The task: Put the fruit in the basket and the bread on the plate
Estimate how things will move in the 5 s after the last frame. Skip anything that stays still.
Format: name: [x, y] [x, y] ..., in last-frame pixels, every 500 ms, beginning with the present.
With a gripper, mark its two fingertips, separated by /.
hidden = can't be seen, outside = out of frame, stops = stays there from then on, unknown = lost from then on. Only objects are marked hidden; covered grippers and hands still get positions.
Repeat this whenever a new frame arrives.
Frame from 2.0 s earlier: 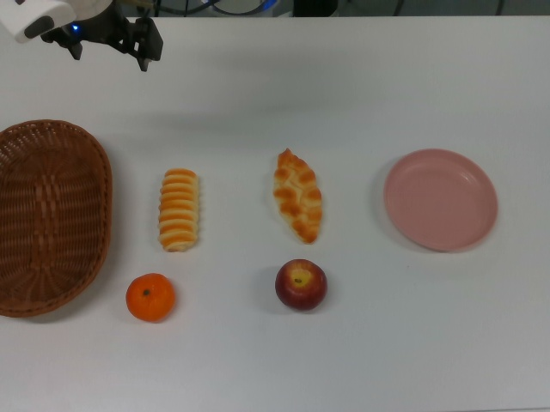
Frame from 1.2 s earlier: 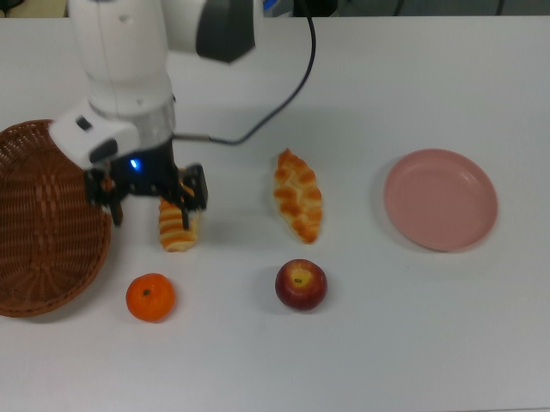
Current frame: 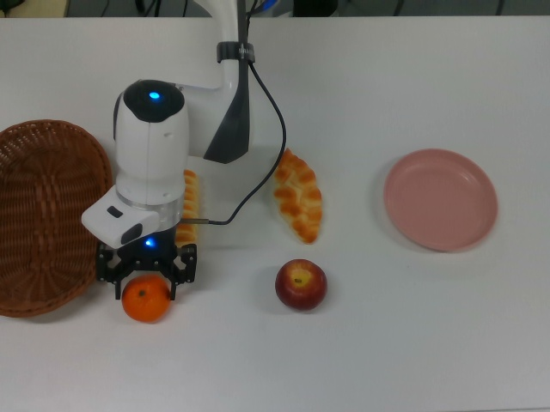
orange tangerine: [146, 298] [146, 299] [110, 240] [40, 218] [31, 259] [35, 257] stops
gripper: [117, 295]/[172, 297] [123, 295]/[168, 298] [93, 235]/[137, 251] [22, 204]/[61, 223] [13, 247]/[51, 265] [8, 246]/[58, 267] [64, 238]/[120, 255] [241, 260]/[299, 260] [292, 221]/[342, 215] [287, 202]/[322, 196] [298, 201]/[310, 200]

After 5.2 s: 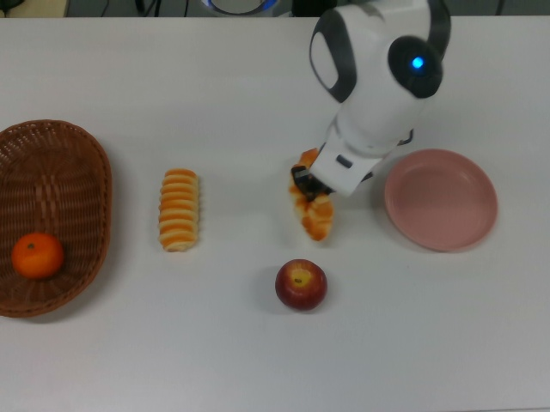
pointed braided bread: [312, 194] [404, 178] [471, 191] [463, 197] stops
red apple: [301, 284] [301, 284] [301, 284] [301, 284] [301, 284] [301, 284] [301, 285] [299, 287] [271, 280] [133, 228] [64, 191]
gripper: [308, 198]/[318, 197] [404, 180]/[414, 177] [472, 193]/[479, 190] [456, 201]/[481, 193] [392, 168]/[446, 162] [275, 244]/[333, 243] [278, 274]/[331, 271] [273, 295]/[322, 290] [263, 292]/[315, 293] [99, 219]/[154, 239] [30, 173]/[80, 192]

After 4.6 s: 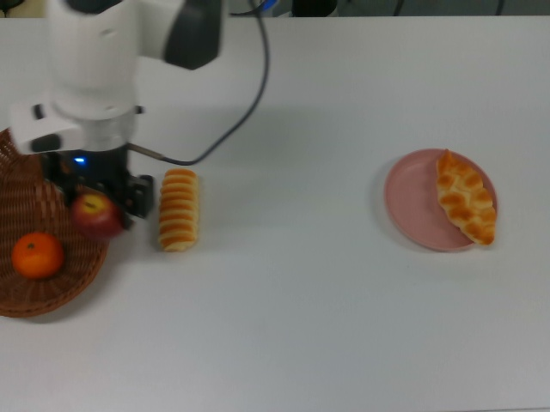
red apple: [97, 215] [55, 185] [59, 189] [65, 190] stops
ridged bread roll: [179, 210] [179, 210] [179, 210] [179, 210] [179, 210] [178, 211] [176, 214] [203, 215] [310, 217] [415, 198] [429, 204]
gripper: [72, 203]/[125, 224] [22, 171]/[72, 189] [38, 185]/[88, 198] [18, 177]/[74, 187] [111, 188]/[167, 187] [162, 212]/[212, 204] [161, 224]/[191, 221] [175, 225]/[189, 224] [303, 235]/[317, 233] [417, 209]/[430, 205] [417, 206]/[447, 199]

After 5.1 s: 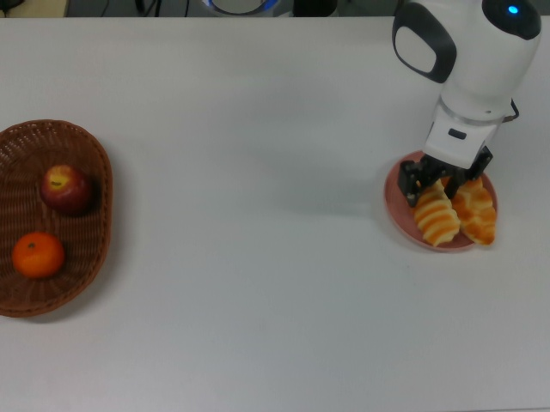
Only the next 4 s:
gripper: [414, 205]/[447, 197] [346, 121]/[403, 115] [145, 64]/[209, 73] [106, 63]/[168, 76] [106, 65]/[168, 76] [126, 77]/[187, 84] [143, 82]/[204, 86] [137, 81]/[198, 86] [130, 80]/[192, 85]

